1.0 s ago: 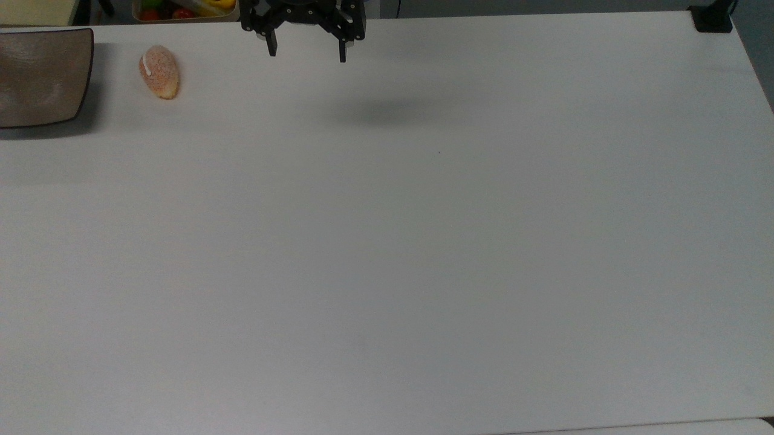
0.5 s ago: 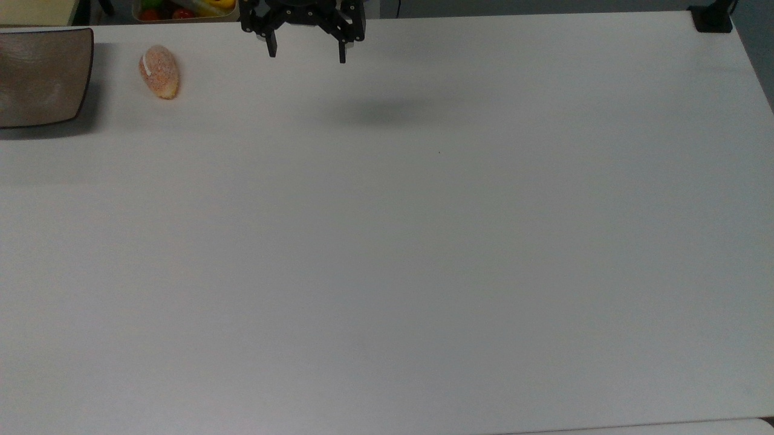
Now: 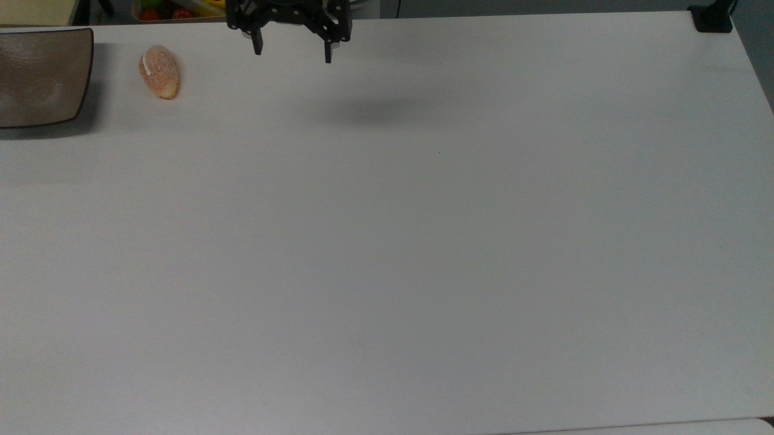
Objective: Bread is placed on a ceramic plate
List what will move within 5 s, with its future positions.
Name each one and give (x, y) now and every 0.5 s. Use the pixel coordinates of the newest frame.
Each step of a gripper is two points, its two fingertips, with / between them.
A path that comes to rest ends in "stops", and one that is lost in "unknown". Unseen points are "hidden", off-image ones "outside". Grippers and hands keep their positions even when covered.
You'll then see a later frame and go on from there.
oval bread roll: (160, 73) (160, 73) (160, 73) (160, 73) (160, 73) (160, 73) (164, 71) (158, 69) (127, 67) (75, 63) (58, 77)
gripper: (260, 49)/(324, 56) (162, 44)/(224, 54) (121, 42)/(179, 50) (118, 60)/(174, 68) (121, 60)/(174, 63) (136, 70)/(184, 63) (147, 71)/(182, 65) (149, 70)/(169, 67) (119, 66)/(143, 65) (55, 56)/(81, 59) (38, 51)/(90, 59)

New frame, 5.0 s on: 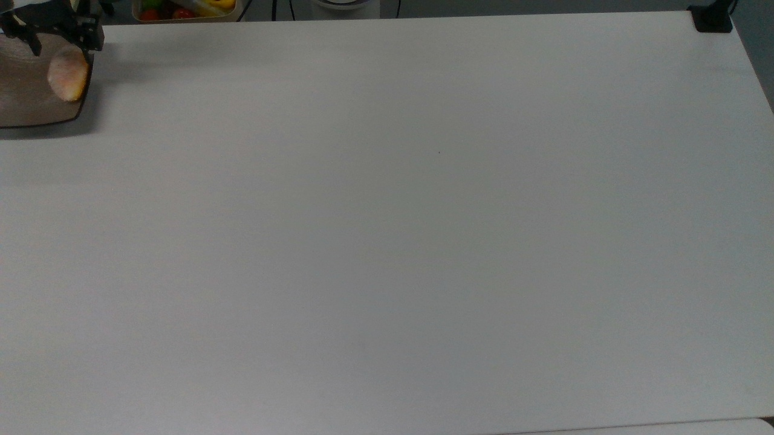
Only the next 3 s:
oval bread roll: (68, 74) (11, 88) (37, 73) (33, 78) stops
gripper: (40, 52)/(88, 59) (35, 50)/(92, 59) (52, 51)/(105, 59) (96, 37)/(149, 45) (173, 30)/(234, 40) (216, 1)/(282, 9) (257, 15)/(324, 19)

